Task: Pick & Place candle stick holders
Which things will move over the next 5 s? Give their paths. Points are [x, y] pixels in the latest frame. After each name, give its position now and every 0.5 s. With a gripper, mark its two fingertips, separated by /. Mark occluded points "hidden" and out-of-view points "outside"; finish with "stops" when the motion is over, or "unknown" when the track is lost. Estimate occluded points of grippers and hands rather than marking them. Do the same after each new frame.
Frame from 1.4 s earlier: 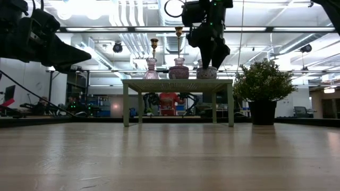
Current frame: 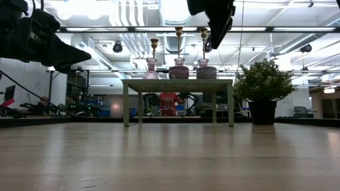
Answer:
robot's right gripper: [215, 45]/[216, 49] [207, 42]/[207, 42] [202, 43]/[202, 43] [215, 32]/[215, 32] [232, 47]/[232, 47] [245, 52]/[245, 52] [259, 56]/[259, 56] [265, 65]/[265, 65] [264, 75]/[264, 75] stops

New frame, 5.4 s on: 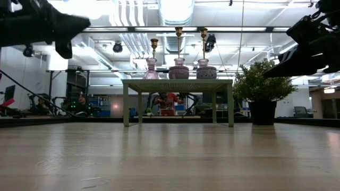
robot's left gripper: [91, 27]/[91, 25] [93, 1]/outside [111, 12]/outside [36, 69]/[13, 50] outside outside outside outside outside outside outside

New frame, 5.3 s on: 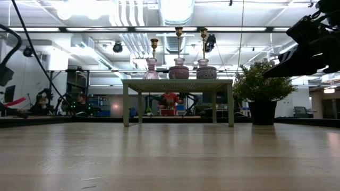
gray-green patterned round candle holder: hidden [14, 100] [58, 83] [114, 65] [144, 66] [147, 71] [146, 73] stops
robot's left gripper: outside outside [62, 97]/[70, 88] [118, 73]/[130, 62] [145, 74]/[157, 66] [145, 80]/[158, 75] [142, 80]/[156, 76] [143, 80]/[157, 76] [143, 79]/[157, 76] [142, 80]/[158, 75] [138, 81]/[156, 76]

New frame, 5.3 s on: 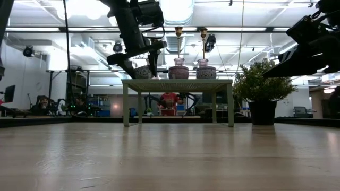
robot's left gripper: [138, 81]/[155, 76] [139, 80]/[157, 76] [138, 79]/[158, 73] [133, 65]/[152, 57] [142, 48]/[149, 44] [149, 41]/[149, 41] [142, 1]/[142, 1] [104, 3]/[104, 2] [81, 15]/[81, 15] [74, 31]/[73, 31] [78, 56]/[78, 56]

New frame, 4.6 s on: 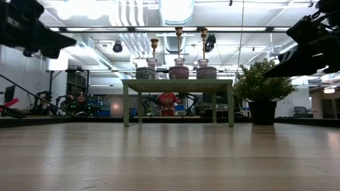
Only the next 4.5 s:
robot's left gripper: [74, 40]/[74, 40] [78, 57]/[78, 57] stops
robot's right gripper: [264, 76]/[264, 76] [264, 76]/[264, 76] [264, 76]/[264, 76] [265, 76]/[265, 76] [267, 51]/[267, 51] [279, 32]/[279, 32] [277, 43]/[277, 43] stops

